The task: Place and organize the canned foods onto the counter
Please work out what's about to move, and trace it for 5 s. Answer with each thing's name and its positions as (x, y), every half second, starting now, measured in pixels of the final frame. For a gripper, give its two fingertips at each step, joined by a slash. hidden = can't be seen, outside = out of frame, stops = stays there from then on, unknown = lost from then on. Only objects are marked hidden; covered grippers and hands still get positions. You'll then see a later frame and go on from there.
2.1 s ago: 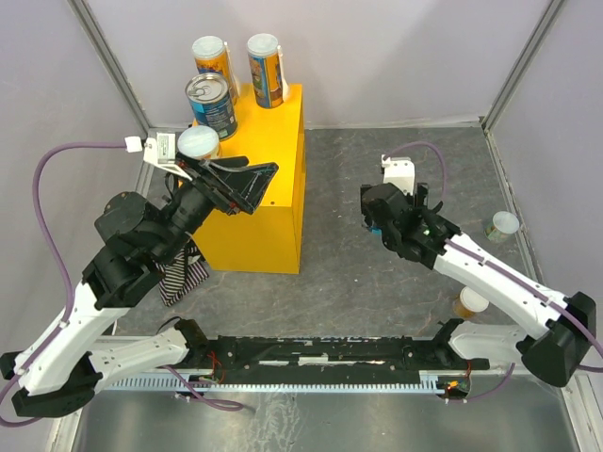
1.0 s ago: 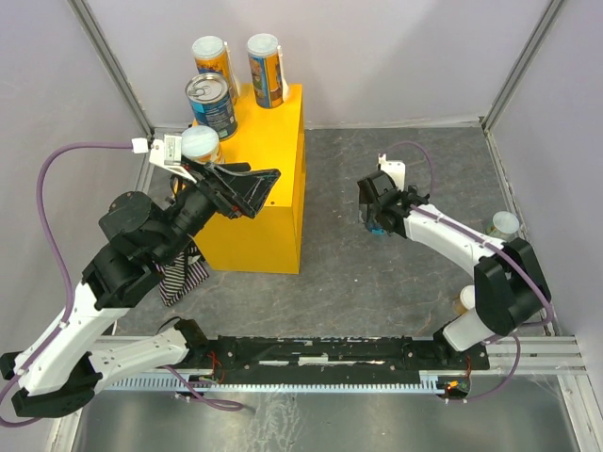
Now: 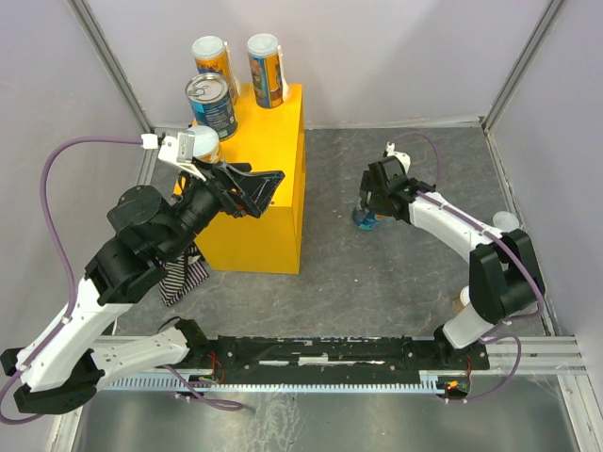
blue soup can: (366, 214) (352, 218) (351, 224) (364, 232) (369, 233) stops
robot's right gripper: (363, 205)/(390, 210) (351, 213)/(370, 230) (362, 216)/(368, 240) (374, 224)/(380, 251) (377, 226)/(390, 252) (356, 212)/(388, 216) (353, 236)/(382, 220) (354, 234)/(377, 211) (348, 242)/(367, 218) (348, 240)/(366, 217) (349, 237)/(367, 214)

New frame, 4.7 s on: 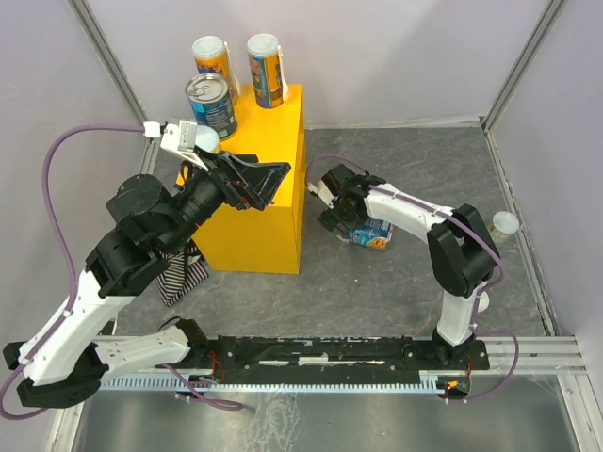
blue soup can: (371, 232) (371, 229) (371, 227) (371, 228) (372, 230) (374, 233) (375, 235) (372, 231) (351, 203) stops
robot's left gripper: (256, 156)/(286, 163) (250, 156)/(279, 164) (249, 160)/(278, 168) (246, 163)/(273, 172) (251, 162)/(279, 170) (253, 162)/(282, 170) (254, 162)/(283, 170) (254, 161)/(282, 169) (251, 161)/(279, 169) (254, 161)/(282, 169) (258, 164)/(287, 171)
robot's right gripper: (348, 238)/(366, 215) (349, 235)/(369, 213) (351, 222)/(378, 211) (350, 217)/(380, 215) (350, 218)/(379, 215) (352, 222)/(380, 216) (354, 228)/(381, 219) (351, 224)/(379, 217) (354, 192)/(366, 191) (344, 203)/(372, 198) (346, 213)/(376, 208)

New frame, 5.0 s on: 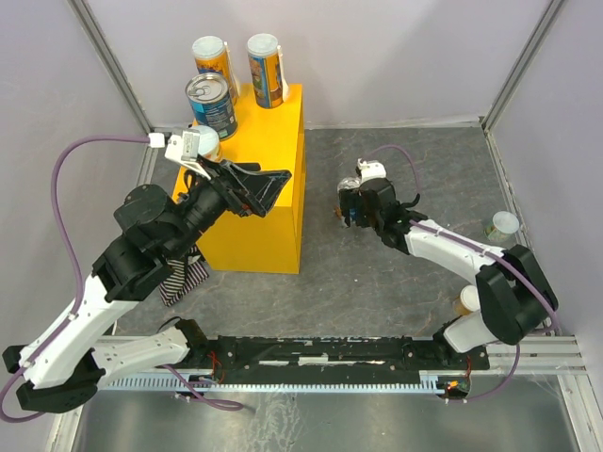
blue soup can: (350, 201) (350, 201) (350, 200) (357, 204) (358, 192) (355, 152) (333, 127) (307, 106) (279, 111) (270, 113) (267, 112)
robot's left gripper: (258, 164)/(287, 171) (248, 173)/(277, 179) (240, 192)/(269, 197) (241, 188)/(270, 194) (234, 180)/(262, 185) (226, 173)/(252, 179) (212, 159)/(236, 165) (208, 152)/(233, 159) (201, 149)/(227, 155) (199, 149)/(225, 155) (194, 148)/(221, 154)
robot's right gripper: (345, 213)/(375, 207) (340, 202)/(369, 198) (339, 194)/(366, 191) (345, 201)/(373, 196) (344, 195)/(374, 186) (340, 152)/(376, 139) (319, 120)/(357, 105) (290, 109)/(327, 91) (262, 112)/(297, 94) (253, 116)/(287, 97) (249, 112)/(283, 94)

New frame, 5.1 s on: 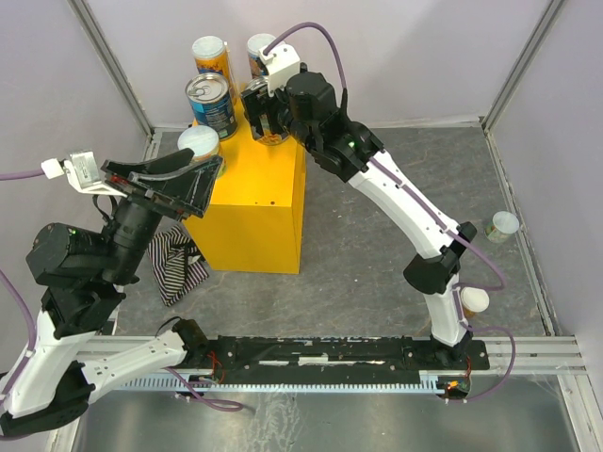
robot's left gripper: (194, 148)/(221, 154) (193, 148)/(220, 154) (193, 149)/(220, 155) (194, 149)/(221, 155) (194, 149)/(221, 155) (198, 148)/(225, 155) (227, 147)/(254, 156) (224, 153)/(247, 166) (219, 157)/(241, 170) (231, 157)/(253, 171) (235, 159)/(257, 172)
robot's right gripper: (248, 112)/(282, 93) (247, 110)/(281, 93) (246, 108)/(281, 92) (247, 100)/(285, 85) (252, 97)/(290, 81) (295, 99)/(338, 87) (406, 118)/(447, 129) (446, 191)/(475, 213) (454, 237)/(475, 262) (466, 261)/(483, 289) (470, 273)/(486, 301)

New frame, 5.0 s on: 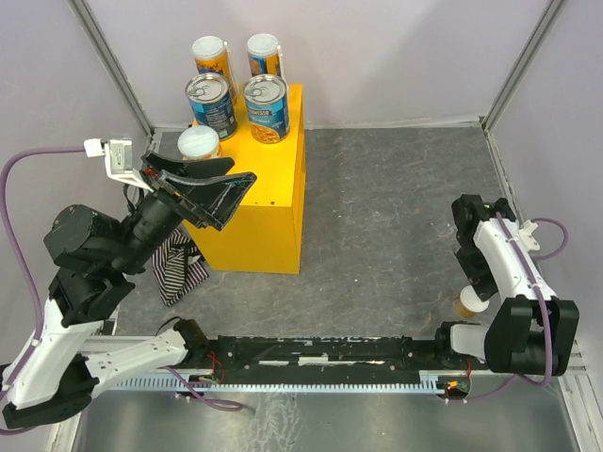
small orange can with white lid: (470, 302) (470, 302) (470, 302) (470, 302) (470, 302) (468, 297) (452, 286) (415, 275) (378, 264) (360, 260) (359, 261)
robot's left gripper: (235, 159)/(257, 172) (238, 159)/(259, 172) (236, 158)/(257, 172) (236, 158)/(257, 171) (236, 158)/(258, 171) (236, 157)/(259, 170) (238, 159)/(261, 172) (236, 162)/(258, 176) (231, 162)/(253, 176) (230, 162)/(253, 175) (217, 161)/(244, 170)
robot's right gripper: (469, 272)/(485, 300) (474, 281)/(489, 309) (471, 288)/(486, 317) (470, 289)/(484, 317) (468, 288)/(482, 316) (466, 288)/(482, 311) (448, 274)/(470, 291) (394, 252)/(418, 258) (350, 255)/(374, 253) (346, 262)/(377, 256) (352, 264)/(381, 258)

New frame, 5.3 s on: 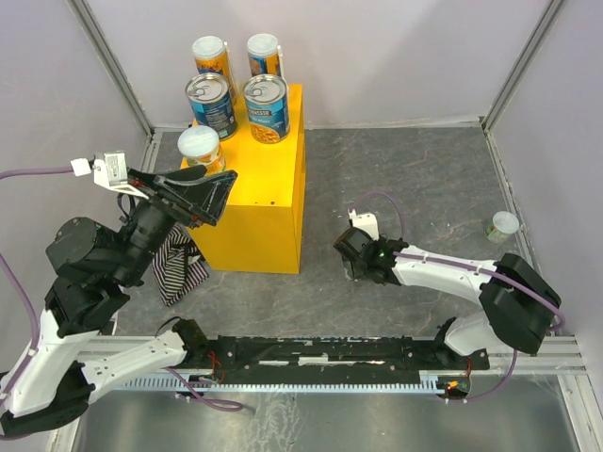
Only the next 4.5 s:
small orange can with white lid: (359, 262) hidden hidden hidden hidden (361, 194) (323, 169) hidden hidden hidden
robot's left gripper: (207, 166)/(236, 170) (207, 167)/(237, 170) (212, 166)/(244, 169) (209, 165)/(241, 168) (196, 169)/(226, 170) (192, 171)/(223, 172) (188, 172)/(219, 171) (183, 174)/(215, 173) (177, 176)/(208, 174) (176, 176)/(207, 174)
robot's right gripper: (354, 270)/(378, 265) (351, 265)/(380, 260) (351, 262)/(378, 258) (352, 259)/(373, 255) (356, 251)/(378, 246) (350, 201)/(377, 193) (310, 178)/(339, 165) (273, 170)/(301, 154) (250, 171)/(276, 154) (257, 165)/(283, 150)

